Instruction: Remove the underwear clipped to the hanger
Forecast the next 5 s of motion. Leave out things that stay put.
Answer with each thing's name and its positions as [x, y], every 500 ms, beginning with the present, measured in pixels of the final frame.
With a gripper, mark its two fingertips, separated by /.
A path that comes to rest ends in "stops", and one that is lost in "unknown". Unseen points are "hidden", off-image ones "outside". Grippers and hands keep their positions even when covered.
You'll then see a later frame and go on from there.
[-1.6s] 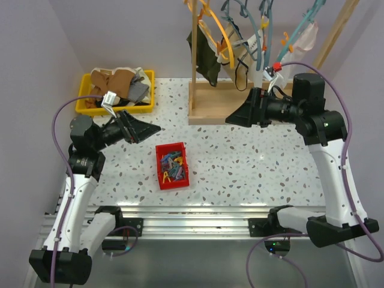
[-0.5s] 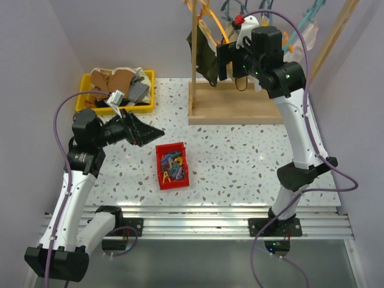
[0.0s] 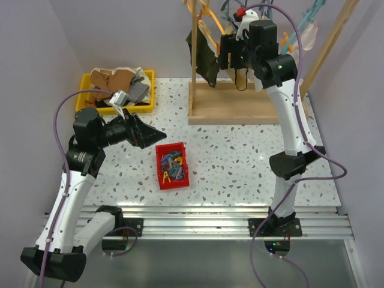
orange plastic hanger: [212, 29] [213, 27] [213, 26] [216, 23] [219, 19] [222, 14] [230, 22] [238, 72] [235, 120] [233, 138] [234, 137]
dark green underwear: [205, 54] [204, 53] [204, 52] [209, 55] [217, 62] [219, 62] [226, 70] [238, 117] [239, 160] [236, 177] [235, 177]
orange clothespin: [200, 16] [200, 15] [200, 13] [204, 17] [208, 23] [211, 21] [217, 28] [222, 78] [221, 127] [219, 148] [219, 146]
orange clothespin: [220, 47] [220, 46] [219, 44] [222, 41] [227, 36] [231, 31] [240, 44] [252, 99] [250, 141] [245, 157] [245, 156]
robot's left gripper: [156, 129]/[166, 134] [154, 131]/[165, 136] [154, 133]/[165, 137] [154, 133]/[166, 136] [156, 133]/[167, 136] [157, 133]/[168, 136] [156, 131]/[167, 134] [156, 124]/[168, 124] [176, 147]/[189, 141] [210, 146]/[227, 146] [209, 143]/[229, 142]
robot's right gripper: [219, 59]/[236, 56] [219, 59]/[229, 57] [220, 54]/[223, 53] [223, 47]/[227, 47] [229, 36]/[233, 36] [234, 24]/[238, 24] [244, 28]/[247, 28] [262, 91]/[265, 91] [249, 147]/[252, 146] [248, 153]/[250, 153] [248, 154]/[250, 154]

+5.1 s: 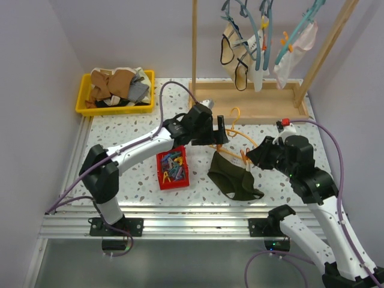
orange plastic hanger: [235, 137] [237, 138] [238, 138] [239, 137] [241, 137] [239, 136] [241, 132] [241, 130] [240, 129] [243, 130] [246, 134]
dark green underwear: [235, 176] [236, 176] [236, 176] [239, 176] [242, 176] [242, 174] [243, 168] [242, 165] [241, 167] [245, 172] [247, 179]
orange clothespin: [218, 146] [219, 147] [219, 147] [222, 147] [225, 148] [224, 147] [225, 143] [224, 140] [223, 141] [212, 138] [185, 146]
orange clothespin: [245, 156] [246, 156] [247, 156] [250, 157] [253, 159] [253, 158] [254, 155] [254, 153] [254, 153] [256, 154] [257, 155]
robot's left gripper: [208, 142]/[227, 141] [205, 140]/[221, 139] [198, 150]/[213, 147] [206, 148]/[222, 139] [212, 155]/[219, 139] [220, 150]/[226, 133] [219, 150]/[225, 133] [222, 148]/[228, 131] [224, 142]/[225, 138] [222, 142]/[222, 140] [179, 146]/[182, 145]
robot's right gripper: [248, 154]/[250, 154] [249, 153]/[251, 154] [251, 153]/[254, 154] [251, 153]/[254, 154] [255, 157]/[257, 157] [255, 155]/[257, 154] [258, 150]/[261, 150] [255, 149]/[258, 148] [256, 148]/[258, 148] [259, 149]/[262, 148] [260, 152]/[263, 152]

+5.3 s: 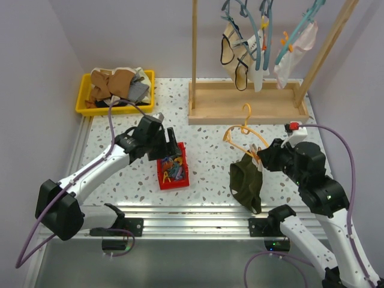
orange plastic hanger: [245, 135] [242, 135] [240, 134] [238, 133] [237, 133] [237, 135] [236, 136] [235, 133] [232, 128] [231, 124] [228, 132]
dark green underwear: [247, 180] [245, 181] [244, 180] [241, 181] [238, 181] [235, 182] [234, 183] [232, 182] [228, 176] [217, 167] [218, 170]
orange clothespin: [256, 156] [253, 155] [250, 154] [249, 153] [248, 152] [248, 153] [248, 154] [246, 150] [240, 144] [226, 135] [222, 146]
robot's left gripper: [164, 156]/[180, 153] [179, 144]/[198, 140] [228, 147]/[245, 150] [239, 151]/[254, 160] [238, 148]/[247, 154] [229, 145]/[243, 151] [237, 143]/[251, 152] [234, 147]/[247, 156] [228, 143]/[241, 151] [211, 136]/[226, 143] [219, 128]/[234, 134]
robot's right gripper: [259, 152]/[262, 152] [255, 151]/[258, 151] [252, 151]/[255, 150] [251, 149]/[254, 149] [250, 148]/[253, 148] [251, 150]/[253, 151] [250, 151]/[253, 151] [247, 147]/[250, 148] [245, 143]/[247, 143] [246, 143]/[248, 143] [245, 146]/[247, 147]

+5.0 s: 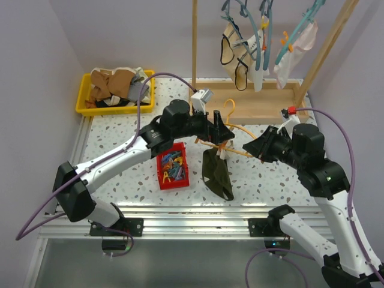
orange plastic hanger: [228, 132] [228, 128] [229, 131] [232, 138] [243, 129] [257, 124] [258, 127] [257, 128] [256, 130] [256, 131] [263, 133]
dark green underwear: [218, 170] [217, 169] [217, 169] [210, 169] [216, 162] [236, 158] [244, 159] stops
orange clothespin: [222, 146] [220, 145] [221, 144] [217, 143] [229, 135] [246, 136] [249, 140] [247, 142] [249, 144] [248, 146] [232, 151]
robot's left gripper: [218, 129]/[234, 135] [220, 134]/[233, 138] [222, 137]/[225, 138] [213, 127]/[217, 128] [210, 117]/[227, 117] [224, 138]/[237, 132] [237, 146]/[247, 133] [243, 147]/[252, 133] [247, 147]/[250, 141] [246, 147]/[248, 144] [229, 151]/[231, 150]
robot's right gripper: [245, 146]/[247, 147] [244, 142]/[246, 143] [244, 143]/[246, 144] [251, 153]/[251, 156] [251, 145]/[253, 147] [270, 145]/[273, 145] [270, 149]/[273, 148] [268, 149]/[272, 149] [268, 150]/[271, 149] [269, 150]/[272, 150] [270, 151]/[274, 151]

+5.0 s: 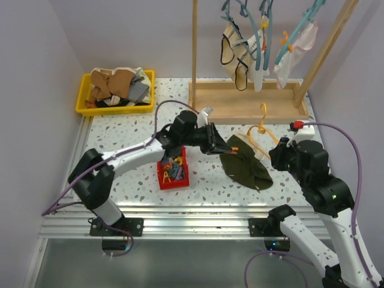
orange plastic hanger: [263, 133] [256, 131] [241, 117] [232, 56] [225, 17] [210, 19] [207, 27] [209, 29] stops
dark green underwear: [245, 160] [245, 160] [245, 160] [245, 160] [245, 160] [245, 160] [245, 160] [245, 160] [246, 161] [246, 164] [228, 159]
orange clothespin: [232, 151] [171, 167] [171, 168] [172, 168] [172, 169] [172, 169] [172, 169] [172, 169] [172, 169] hidden [172, 169]
robot's left gripper: [229, 151]/[231, 150] [175, 161]/[179, 160] [160, 156]/[180, 154] [160, 144]/[182, 142] [160, 139]/[182, 137] [161, 138]/[182, 136] [161, 136]/[182, 134] [187, 132]/[207, 135] [242, 146]/[257, 158] [253, 158]/[259, 163] [234, 149]/[234, 150]
robot's right gripper: [270, 151]/[274, 151] [267, 149]/[270, 149] [260, 138]/[263, 137] [251, 79]/[254, 79] [238, 30]/[242, 29] [218, 35]/[221, 35] [207, 48]/[225, 47] [249, 110]/[275, 111] [268, 141]/[294, 150] [275, 144]/[300, 154] [274, 141]/[298, 148]

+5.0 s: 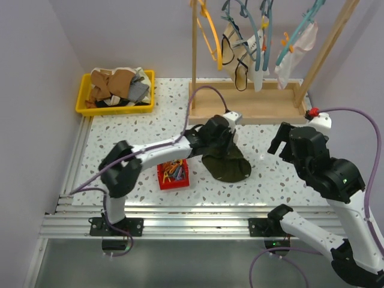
dark green underwear: [227, 158] [170, 95] [134, 79] [129, 83] [123, 84] stops
robot's left gripper: [233, 146]/[233, 146] [156, 81]/[157, 81] [116, 55]/[116, 55] [126, 71]/[126, 71] [114, 83]/[126, 74] [112, 67]/[125, 56] [137, 94]/[149, 91] [139, 109]/[152, 108] [140, 110]/[153, 109] [140, 112]/[153, 111] [141, 113]/[154, 112]
robot's right gripper: [273, 141]/[297, 148] [267, 141]/[290, 146] [251, 137]/[274, 140] [240, 135]/[263, 137] [236, 131]/[259, 135] [249, 125]/[274, 128] [239, 57]/[269, 55] [242, 36]/[269, 35] [242, 35]/[266, 35] [245, 43]/[270, 44] [260, 40]/[287, 43]

